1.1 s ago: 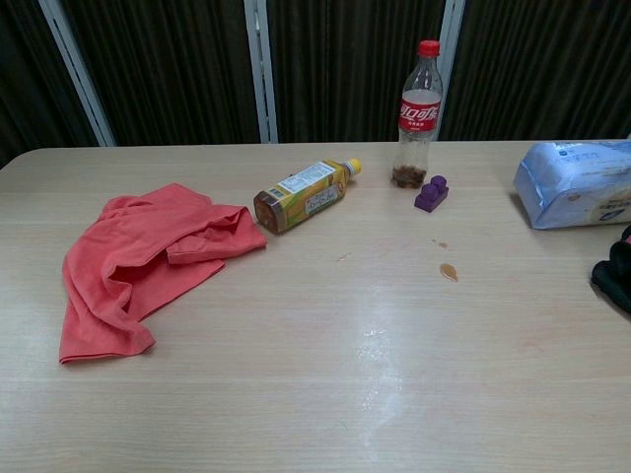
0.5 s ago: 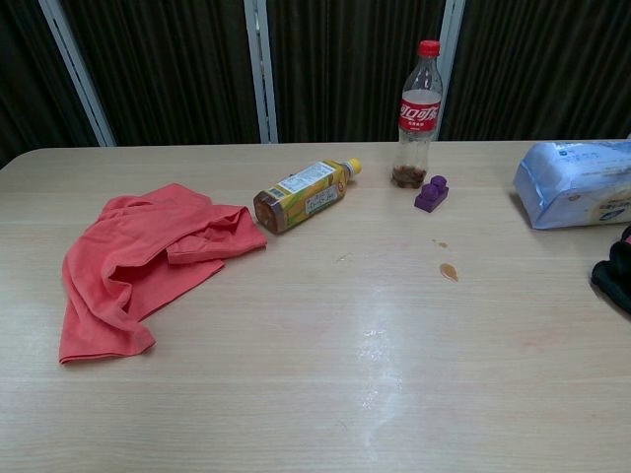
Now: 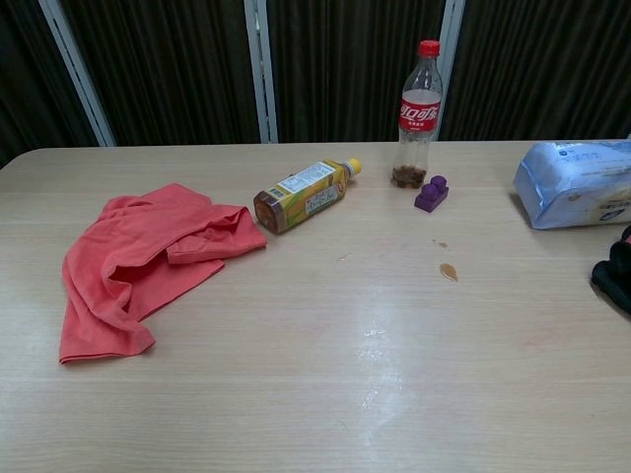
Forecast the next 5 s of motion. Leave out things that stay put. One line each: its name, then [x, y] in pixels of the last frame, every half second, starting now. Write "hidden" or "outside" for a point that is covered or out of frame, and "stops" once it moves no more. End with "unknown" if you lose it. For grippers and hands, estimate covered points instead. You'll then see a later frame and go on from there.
pink cleaning rag with black trim: [617, 273] [617, 273] [617, 273] [612, 281] [575, 279] [521, 273] [456, 266] [391, 266] [437, 247] [478, 241] [454, 252]
robot's right hand: outside outside outside outside [624, 282] [545, 265] [470, 261] [405, 257] [465, 241] [522, 223] [481, 240]

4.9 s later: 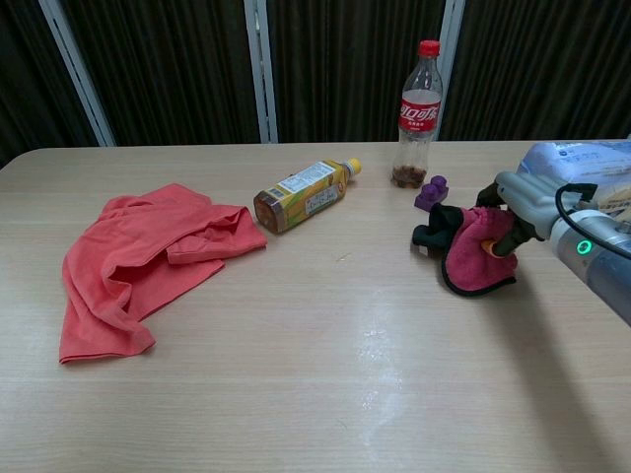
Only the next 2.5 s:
pink cleaning rag with black trim: [467, 247] [402, 270] [443, 239] [556, 210] [604, 265] [597, 308]
robot's right hand: [496, 234] [431, 254] [475, 222] [614, 187] outside outside

